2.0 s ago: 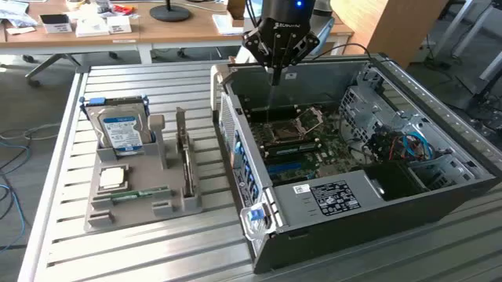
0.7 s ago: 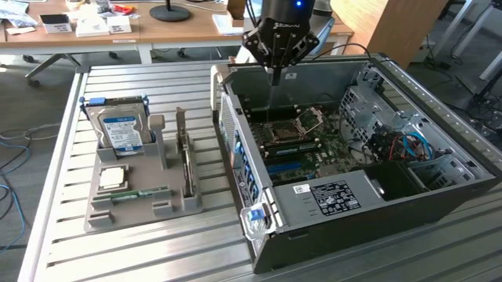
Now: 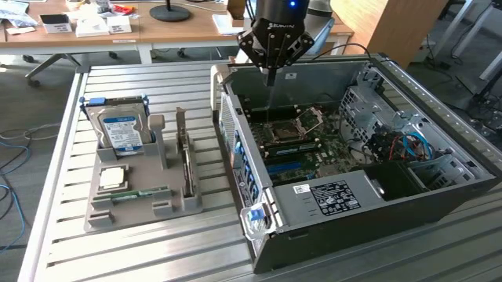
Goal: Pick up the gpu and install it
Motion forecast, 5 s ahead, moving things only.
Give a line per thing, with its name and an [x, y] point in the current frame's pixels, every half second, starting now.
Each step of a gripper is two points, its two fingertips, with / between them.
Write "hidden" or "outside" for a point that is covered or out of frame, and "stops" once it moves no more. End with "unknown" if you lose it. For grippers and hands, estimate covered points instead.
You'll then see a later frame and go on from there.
gripper: [268, 83]/[268, 83] [263, 84]/[263, 84] [258, 85]/[257, 85] [252, 85]/[252, 85] [245, 86]/[245, 86] [238, 87]/[238, 87] [231, 88]/[231, 88] [224, 88]/[224, 88] [217, 89]/[217, 89] [210, 90]/[209, 90] [202, 90]/[201, 90]

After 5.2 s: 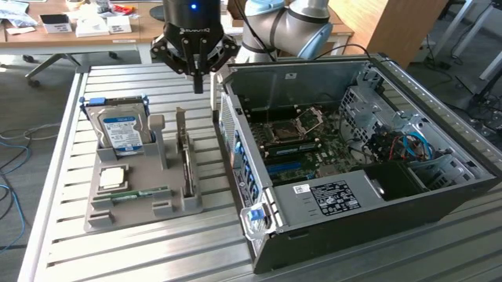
gripper: [198, 91]/[198, 91] [191, 91]/[190, 92] [183, 92]/[182, 92] [177, 93]/[177, 93] [175, 93]/[175, 93] [172, 94]/[172, 94] [172, 94]/[172, 94] [173, 96]/[172, 96] [173, 99]/[173, 99] [174, 102]/[173, 102] [174, 105]/[174, 105]

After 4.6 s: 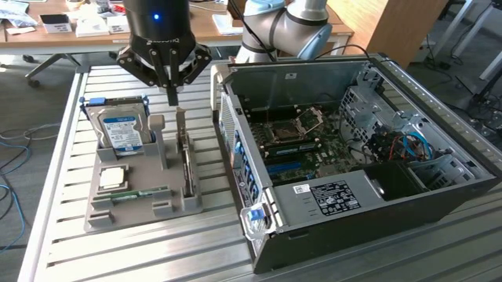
gripper: [174, 103]/[173, 103] [174, 105]/[174, 105] [174, 106]/[174, 106] [174, 106]/[174, 106] [174, 107]/[174, 107] [174, 107]/[174, 107] [174, 107]/[174, 107] [180, 106]/[168, 107] [184, 106]/[163, 107] stops

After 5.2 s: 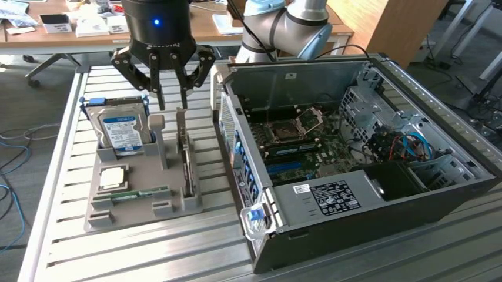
gripper: [184, 106]/[163, 107] [184, 107]/[164, 108] [184, 109]/[164, 111] [184, 109]/[164, 111] [184, 110]/[164, 111] [186, 110]/[166, 111] [187, 110]/[167, 111] [188, 111]/[168, 113] [188, 115]/[168, 117] [188, 119]/[169, 120] [188, 121]/[169, 123]

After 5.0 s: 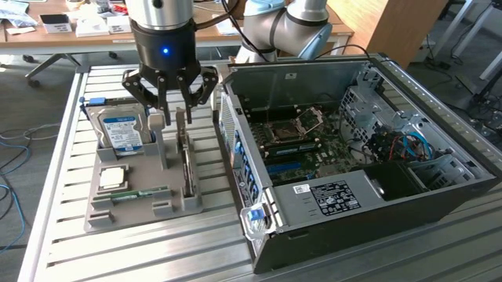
gripper: [188, 121]/[169, 123] [189, 122]/[169, 123] [189, 123]/[170, 125] [189, 127]/[170, 128] [189, 130]/[171, 132] [190, 134]/[171, 136] [190, 137]/[172, 139] [190, 141]/[172, 142] [190, 144]/[173, 146] [191, 147]/[173, 149] [191, 150]/[174, 151]

